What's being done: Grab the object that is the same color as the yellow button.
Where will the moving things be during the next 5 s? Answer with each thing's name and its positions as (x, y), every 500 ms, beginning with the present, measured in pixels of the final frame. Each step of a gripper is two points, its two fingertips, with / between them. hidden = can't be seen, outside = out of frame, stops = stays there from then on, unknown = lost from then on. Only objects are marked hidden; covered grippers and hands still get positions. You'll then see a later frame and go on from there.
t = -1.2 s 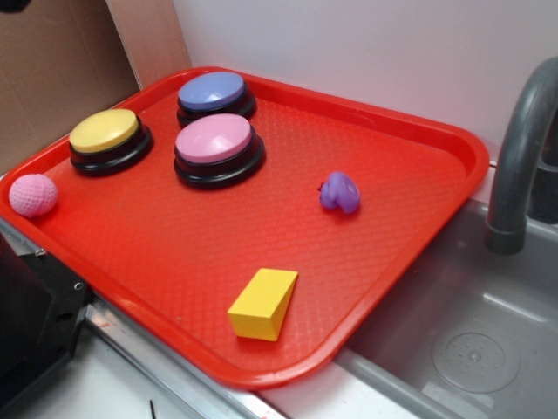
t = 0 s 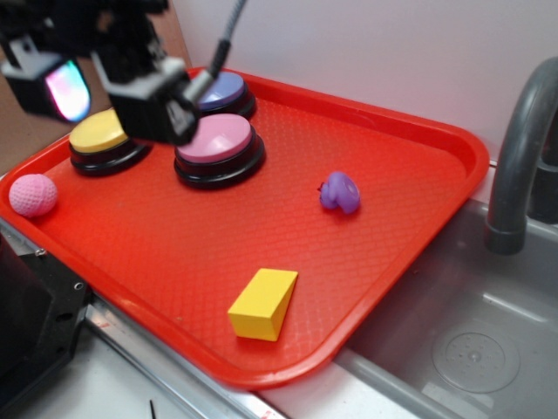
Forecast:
yellow wedge block: (262, 304) (262, 304) (262, 304) (262, 304) (262, 304) (262, 304) (258, 309) (257, 319) (261, 326) stops
robot's right gripper: (89, 134)/(170, 150) (144, 238)/(225, 240) (147, 236)/(228, 239) (169, 280)/(255, 282) (216, 325)/(303, 328) (224, 323)/(309, 326) (225, 316)/(296, 321) (221, 306)/(260, 308) (179, 216)/(200, 219) (203, 230)/(230, 255) (187, 252)/(207, 313)

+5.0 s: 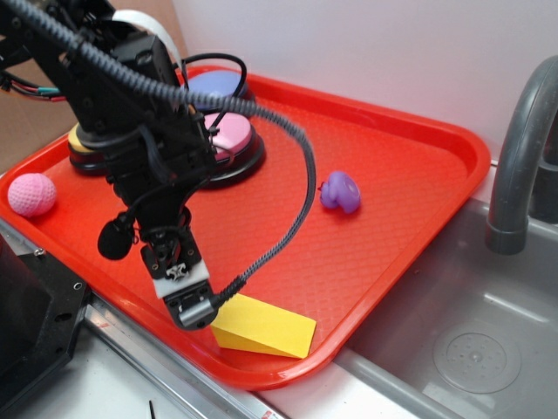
yellow wedge block: (261, 326) (273, 317) (280, 314) (287, 311) (289, 307) (291, 302) (292, 298) (292, 296) (292, 296) (282, 294) (259, 246)
robot's right gripper: (187, 252)/(207, 313) (209, 287)/(228, 351) (221, 266)/(237, 330) (240, 250)/(272, 301) (269, 288)/(301, 343) (254, 294)/(286, 346) (248, 286)/(276, 339) (248, 242)/(261, 304) (265, 269)/(273, 330) (264, 298)/(270, 358) (234, 258)/(247, 301)

